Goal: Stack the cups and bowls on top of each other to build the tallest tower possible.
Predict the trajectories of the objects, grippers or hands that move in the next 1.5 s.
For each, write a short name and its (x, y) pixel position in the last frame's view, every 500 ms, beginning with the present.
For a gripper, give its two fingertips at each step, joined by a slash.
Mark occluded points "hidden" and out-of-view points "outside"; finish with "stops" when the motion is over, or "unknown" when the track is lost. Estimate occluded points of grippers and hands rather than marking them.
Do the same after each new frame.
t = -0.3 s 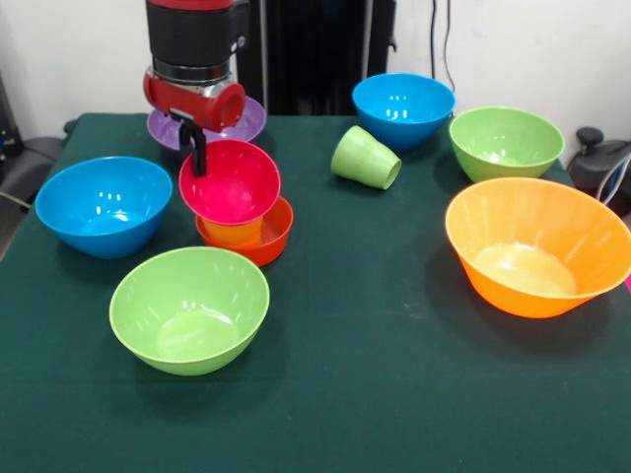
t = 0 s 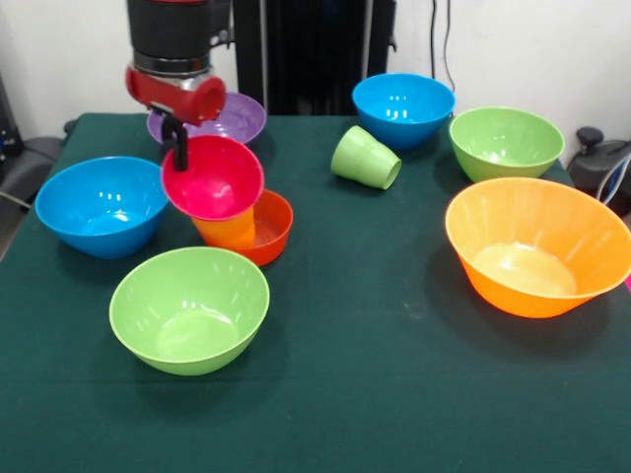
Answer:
pink bowl: (212, 177) (182, 170) (183, 170) (166, 170)
gripper: (173, 168)/(173, 168) (153, 161)/(153, 161) (151, 161)/(151, 161) (141, 160)/(141, 160)

